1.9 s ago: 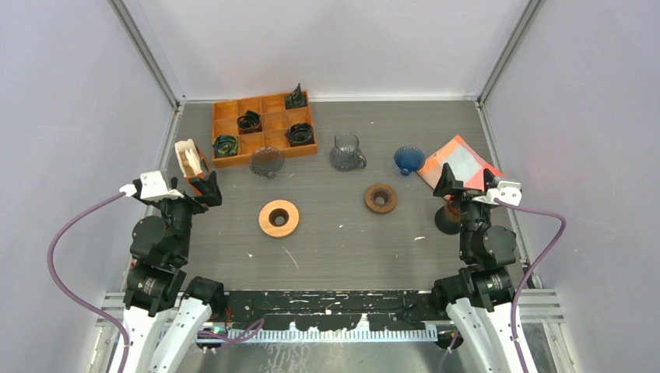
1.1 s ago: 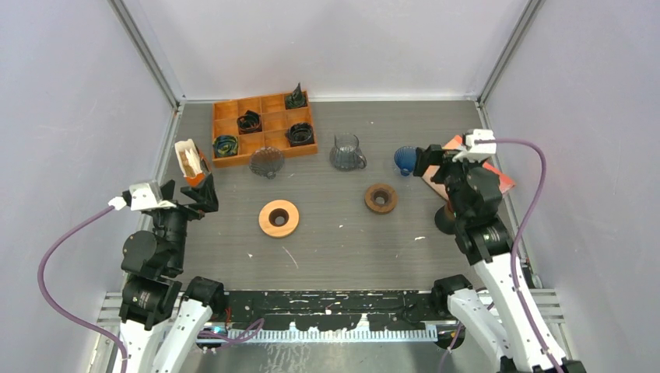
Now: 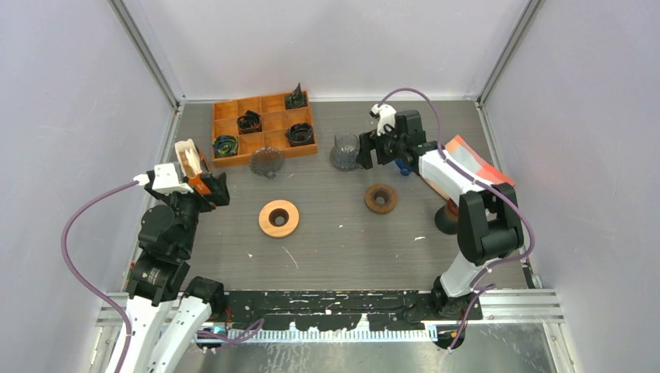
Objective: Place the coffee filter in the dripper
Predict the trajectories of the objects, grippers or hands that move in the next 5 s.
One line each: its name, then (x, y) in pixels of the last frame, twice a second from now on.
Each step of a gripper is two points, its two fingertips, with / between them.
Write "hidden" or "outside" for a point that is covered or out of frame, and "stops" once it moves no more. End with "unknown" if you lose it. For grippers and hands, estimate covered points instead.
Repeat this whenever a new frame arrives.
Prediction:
clear glass pitcher: (347, 154) (347, 154) (346, 154) (343, 156) (329, 170) (326, 176) (323, 182) stops
robot's left gripper: (188, 176)/(223, 172) (190, 176)/(224, 172) (190, 176)/(225, 172) (190, 176)/(225, 172) (191, 176)/(226, 172) (191, 175)/(226, 172) (196, 177)/(230, 173) (213, 195)/(242, 185) (234, 223)/(261, 210) (243, 225)/(272, 216) (251, 224)/(274, 218)
robot's right gripper: (357, 160)/(377, 151) (353, 163)/(369, 151) (356, 164)/(364, 156) (356, 163)/(358, 159) (341, 178)/(342, 173) (336, 188)/(336, 183) (343, 196)/(345, 182) (345, 185)/(355, 161) (352, 184)/(376, 164) (355, 194)/(379, 181) (353, 194)/(378, 181)

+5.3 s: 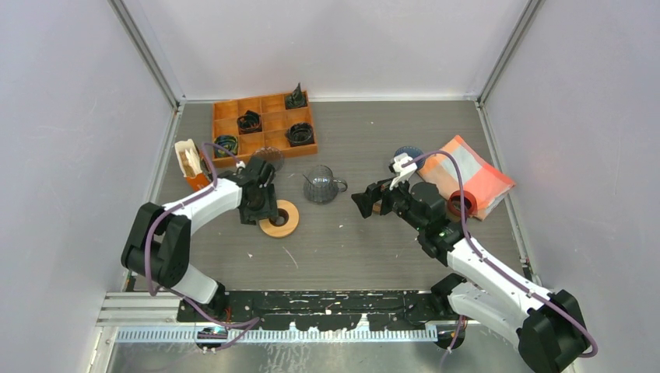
light wooden ring: (278, 218) (278, 218) (281, 193) (301, 179) (317, 170) stops
robot's left gripper: (256, 223)/(274, 219) (261, 222)/(272, 220) (263, 197)/(274, 195) (284, 172)/(295, 171) (300, 171)/(311, 171) (301, 175)/(312, 176) (300, 174)/(314, 175) (301, 174)/(314, 174) (302, 172)/(315, 172) (298, 170)/(318, 170) (276, 166)/(300, 164)

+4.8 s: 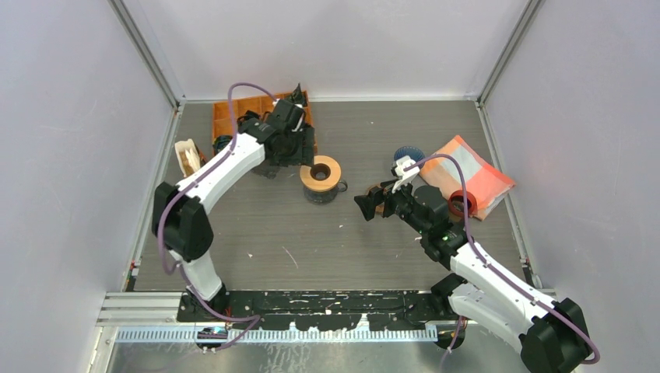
clear ribbed dripper: (267, 162) (267, 162) (267, 162) (269, 161) (274, 158) (277, 155) (291, 147) (307, 149) (316, 158) stops
robot's left gripper: (288, 164)/(311, 164) (253, 173)/(276, 166) (245, 169)/(259, 158) (252, 170)/(256, 167) (258, 166)/(258, 166) (259, 161)/(259, 160) (270, 148)/(270, 147) (293, 153)/(293, 153) (300, 160)/(300, 160) stops
robot's right gripper: (356, 197)/(380, 183) (355, 198)/(379, 185) (354, 198)/(379, 185) (354, 198)/(379, 185) (354, 198)/(378, 185) (350, 186)/(374, 172) (346, 174)/(371, 161) (343, 169)/(369, 156) (337, 161)/(363, 150) (326, 148)/(346, 142) (328, 155)/(334, 153)

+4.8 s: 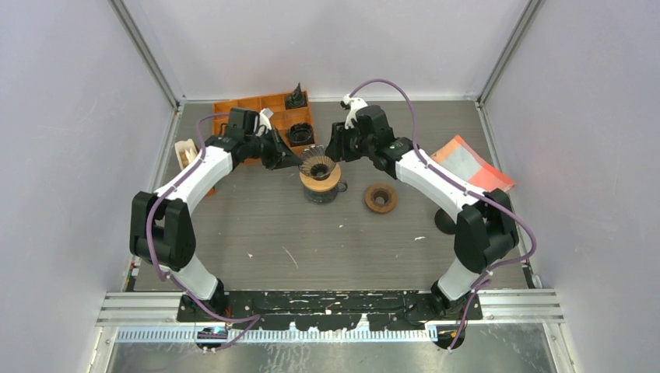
robot's left gripper: (301, 163)/(301, 162) (301, 164)/(301, 164) (302, 164)/(302, 163) (303, 163)/(304, 163) (304, 165)/(305, 165) (304, 166)/(305, 166) (303, 165)/(309, 163) (290, 158)/(306, 151) (238, 156)/(257, 146) (197, 160)/(216, 147) (180, 149)/(190, 143)
robot's right gripper: (326, 153)/(337, 150) (330, 155)/(332, 155) (330, 155)/(331, 155) (330, 155)/(332, 155) (331, 157)/(333, 157) (331, 157)/(333, 157) (329, 167)/(337, 165) (325, 159)/(342, 154) (339, 158)/(365, 150) (355, 165)/(384, 156) (359, 169)/(389, 159)

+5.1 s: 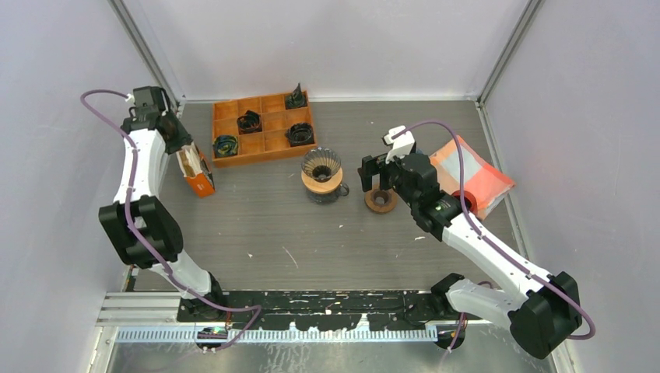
white paper coffee filter: (192, 162) (192, 162) (192, 162) (192, 162) (192, 162) (191, 160) (194, 156) (220, 155) (261, 157) (283, 155) (290, 150)
robot's left gripper: (181, 147)/(188, 143) (185, 149)/(189, 148) (188, 151)/(191, 150) (189, 153)/(193, 151) (192, 155)/(192, 154) (185, 148)/(185, 148) (177, 135)/(177, 135) (205, 137)/(205, 137) (253, 141)/(253, 141) (269, 137)/(269, 137) (276, 139)/(277, 139)
robot's right gripper: (359, 169)/(389, 158) (360, 170)/(389, 159) (358, 172)/(386, 160) (356, 173)/(384, 161) (355, 174)/(383, 161) (352, 176)/(379, 163) (348, 177)/(373, 162) (334, 177)/(358, 158) (310, 179)/(332, 157) (299, 169)/(323, 146) (314, 149)/(333, 136)

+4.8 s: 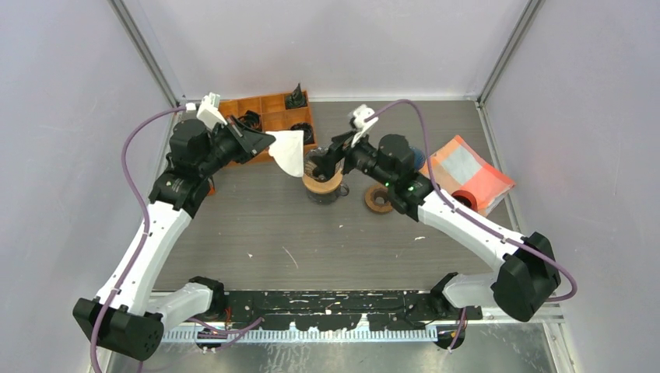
white paper coffee filter: (288, 151) (294, 145) (299, 140) (305, 139) stops
robot's left gripper: (273, 137)/(273, 137) (278, 136)/(279, 136) (281, 128)/(281, 128) (286, 130)/(286, 129) (285, 133)/(286, 129) (276, 145)/(279, 137) (278, 148)/(282, 140) (283, 148)/(286, 140) (293, 147)/(295, 140) (304, 150)/(305, 145) (307, 148)/(307, 147)
robot's right gripper: (310, 155)/(331, 139) (315, 149)/(328, 142) (313, 148)/(320, 144) (316, 144)/(317, 143) (321, 140)/(321, 140) stops

